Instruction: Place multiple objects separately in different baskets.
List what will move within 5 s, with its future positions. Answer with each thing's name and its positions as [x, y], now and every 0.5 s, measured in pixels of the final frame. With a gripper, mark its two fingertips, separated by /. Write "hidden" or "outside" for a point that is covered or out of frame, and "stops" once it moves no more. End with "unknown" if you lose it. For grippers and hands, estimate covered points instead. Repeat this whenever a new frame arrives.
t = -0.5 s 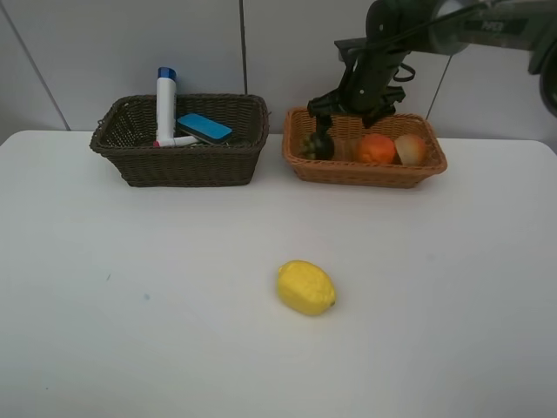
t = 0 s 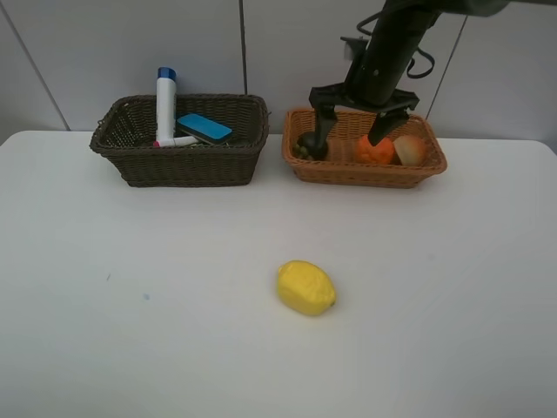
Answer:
yellow lemon: [305, 287] [305, 287] [305, 287] [305, 287] [305, 287] [308, 290] [315, 291] [302, 143] [348, 94] [346, 123] [344, 146]
black gripper: [319, 149]/[373, 144] [309, 204]/[355, 190] [299, 259]/[336, 236] [289, 315]/[318, 282] [282, 326]/[315, 285] [275, 325]/[314, 284] [280, 323]/[319, 282] [267, 170]/[307, 137] [342, 91]/[351, 80] [379, 88]/[389, 80] [420, 92]/[438, 89]

